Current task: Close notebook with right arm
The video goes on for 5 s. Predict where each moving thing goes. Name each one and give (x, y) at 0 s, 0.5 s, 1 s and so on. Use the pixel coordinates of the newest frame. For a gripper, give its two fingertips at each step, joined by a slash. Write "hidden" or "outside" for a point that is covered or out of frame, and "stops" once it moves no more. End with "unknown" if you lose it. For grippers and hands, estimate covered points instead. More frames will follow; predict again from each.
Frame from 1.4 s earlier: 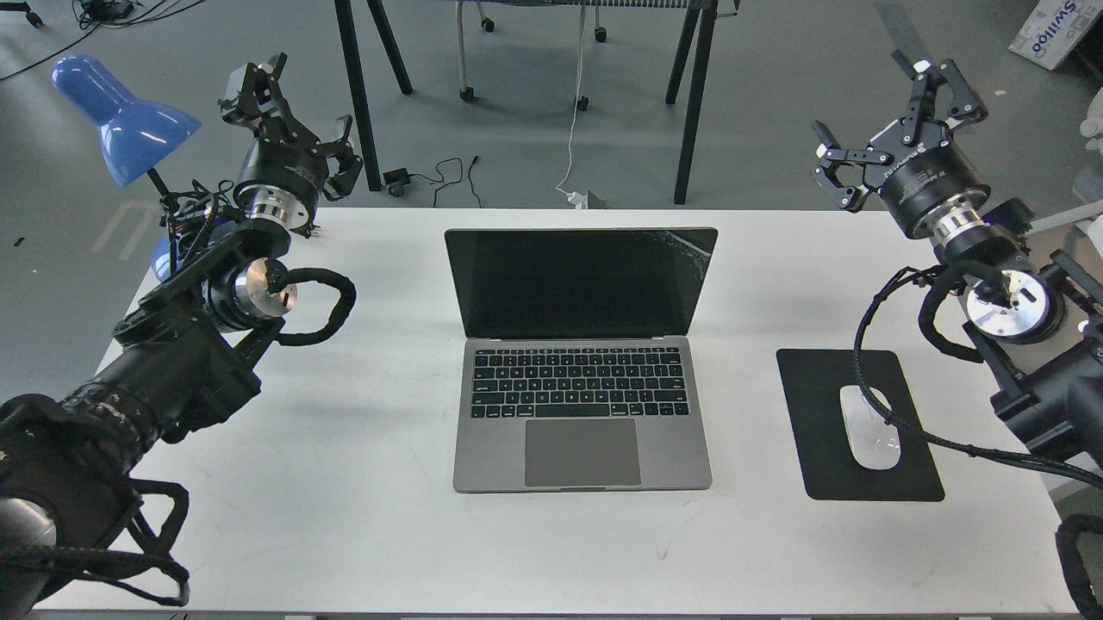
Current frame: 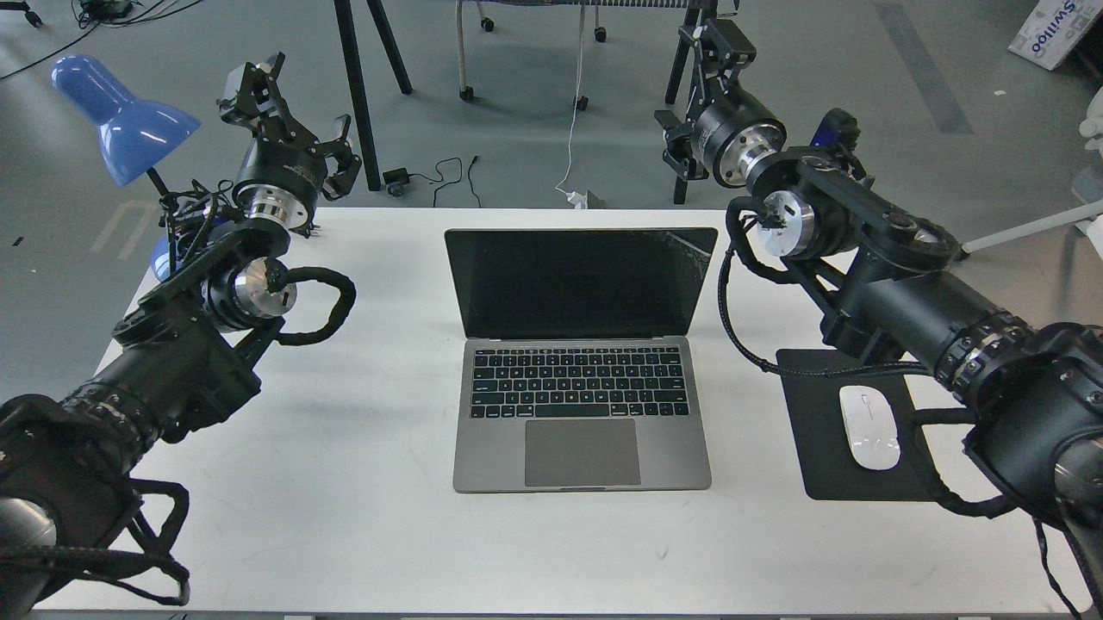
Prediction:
grey laptop: (581, 358) (581, 358) (581, 362) (581, 370) (581, 395) (581, 407) stops
robot's right gripper: (678, 35)/(657, 111) (650, 75)/(643, 147) (615, 102)/(618, 172) (600, 120)/(607, 190) (580, 199)/(603, 261) (559, 267)/(595, 317) (570, 364)/(616, 400) (606, 407)/(654, 439) (615, 369)/(660, 405) (694, 54)/(689, 133) outside/(803, 12)

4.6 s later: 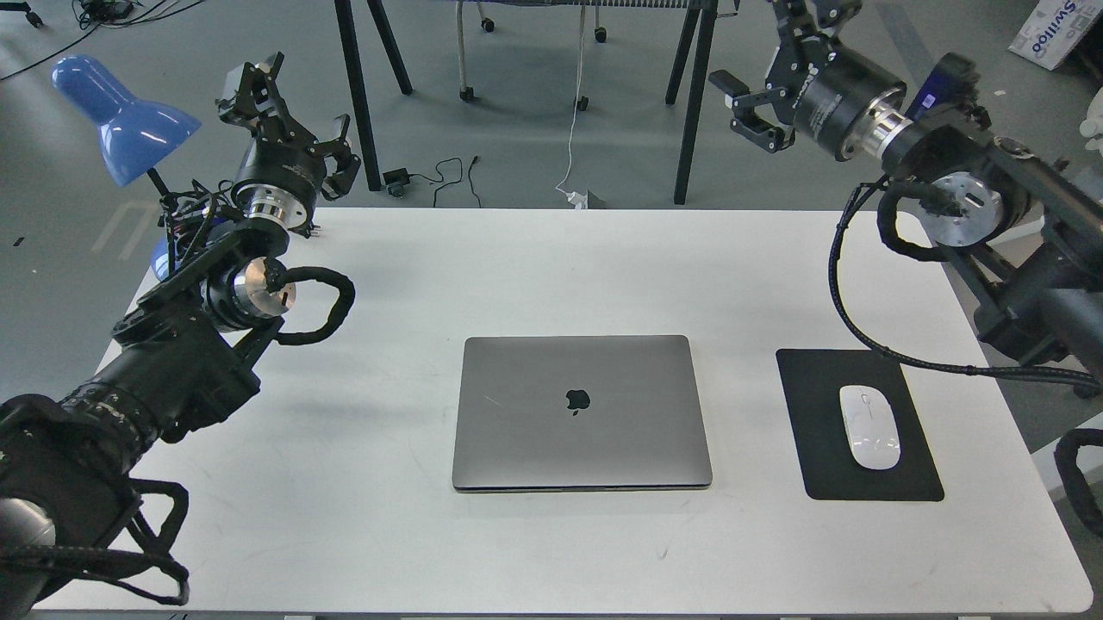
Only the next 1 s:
robot's right gripper: outside/(718, 66) outside/(828, 16) (899, 27)/(815, 92)

